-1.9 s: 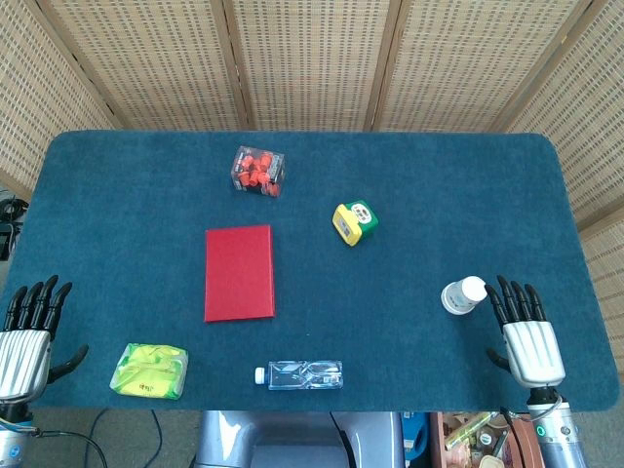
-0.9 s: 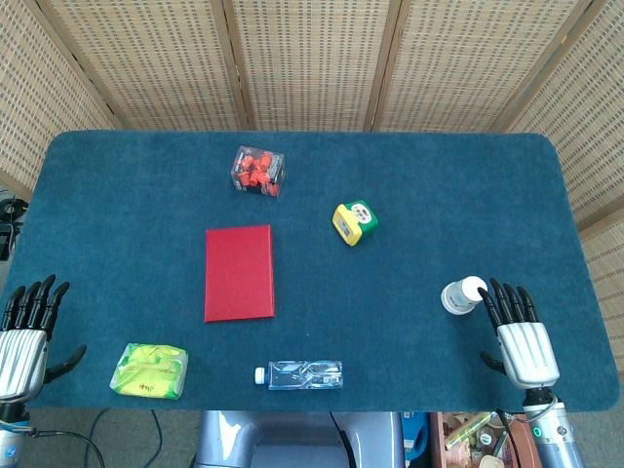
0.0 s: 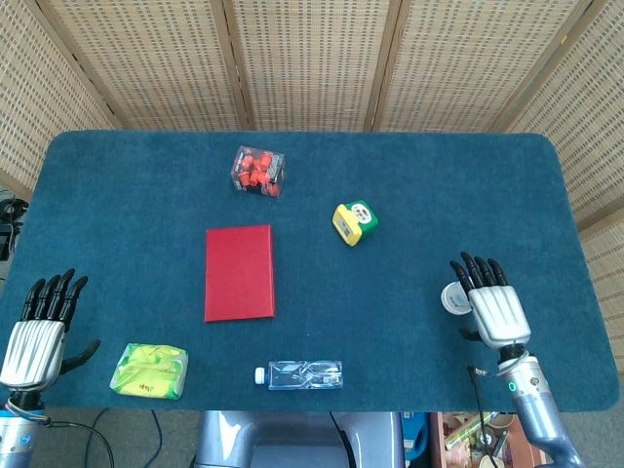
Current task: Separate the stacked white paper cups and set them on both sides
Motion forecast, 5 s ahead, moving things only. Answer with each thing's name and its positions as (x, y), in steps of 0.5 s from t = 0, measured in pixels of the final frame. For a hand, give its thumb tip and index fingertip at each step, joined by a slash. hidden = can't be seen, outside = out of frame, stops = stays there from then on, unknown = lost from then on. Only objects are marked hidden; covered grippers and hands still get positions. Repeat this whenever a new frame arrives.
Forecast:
stack of white paper cups: (463, 295) (463, 295) (463, 295) (458, 295) (438, 276) (406, 249) (372, 228) (357, 217) (355, 212) stops
white paper cup: (461, 296) (461, 296) (461, 296) (457, 296) (435, 277) (402, 250) (368, 229) (352, 218) (350, 213) stops
left robot hand: (98, 341)/(86, 277) (98, 339)/(86, 275) (98, 339)/(87, 276) (100, 339)/(88, 275) (97, 332)/(83, 268) (98, 320)/(84, 256) (114, 303)/(101, 239) (152, 287)/(136, 222) (214, 273)/(192, 213) (246, 264)/(231, 205) (264, 256)/(260, 214)
right robot hand: (460, 331)/(451, 261) (467, 315)/(460, 256) (465, 311)/(459, 264) (457, 311)/(454, 277) (435, 292)/(436, 260) (401, 263)/(407, 230) (367, 239)/(375, 208) (352, 228)/(361, 197) (350, 223)/(360, 193) (351, 218)/(361, 188) (347, 220)/(356, 191)

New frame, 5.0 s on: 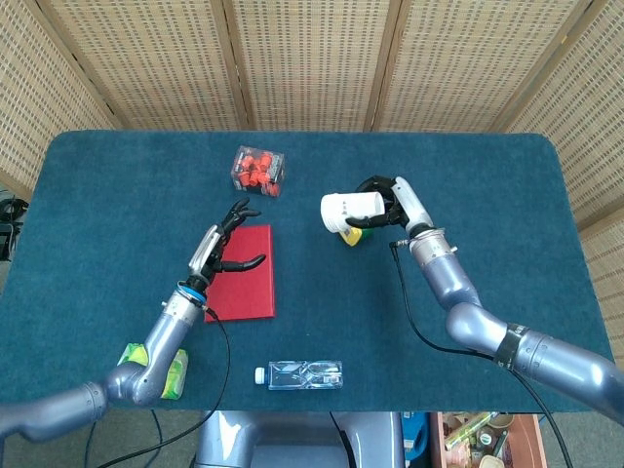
stack of white paper cups: (352, 211) (352, 215) (354, 218) (355, 220) (357, 221) (359, 222) (360, 223) (362, 225) (363, 226) (365, 226) (377, 220)
white paper cup: (347, 212) (347, 216) (349, 219) (350, 221) (352, 222) (354, 223) (355, 224) (356, 226) (357, 227) (357, 227) (326, 226)
left robot hand: (264, 256)/(260, 214) (287, 255)/(285, 220) (301, 253)/(298, 225) (315, 254)/(312, 230) (326, 250)/(323, 229) (335, 247)/(328, 228) (339, 244)/(330, 225) (342, 243)/(333, 225) (340, 242)/(333, 228) (337, 242)/(333, 231) (306, 245)/(303, 235)
right robot hand: (347, 220)/(356, 191) (347, 225)/(356, 195) (349, 229)/(358, 198) (350, 231)/(358, 201) (352, 232)/(360, 202) (354, 233)/(362, 203) (355, 234)/(363, 204) (357, 236)/(365, 205) (359, 237)/(367, 206) (362, 237)/(369, 207) (369, 231)/(377, 202)

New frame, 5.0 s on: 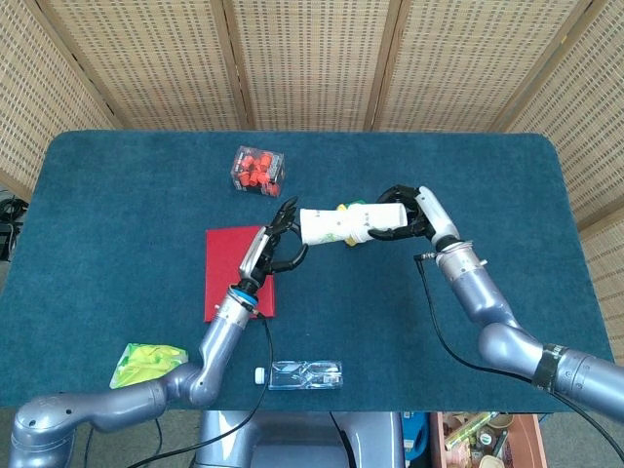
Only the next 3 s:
stack of white paper cups: (377, 220) (390, 236) (420, 266) (441, 293) (444, 305) stops
white paper cup: (326, 226) (284, 229) (207, 245) (167, 267) (157, 292) (162, 295) (165, 295)
left robot hand: (306, 245)/(303, 235) (261, 248)/(260, 240) (195, 262)/(193, 257) (160, 285)/(158, 279) (149, 297)/(148, 249) (137, 319)/(136, 260) (114, 343)/(112, 286)
right robot hand: (369, 231)/(377, 202) (382, 248)/(391, 216) (412, 278)/(421, 247) (436, 306)/(443, 276) (446, 320)/(448, 279) (453, 326)/(450, 273) (472, 340)/(466, 280)

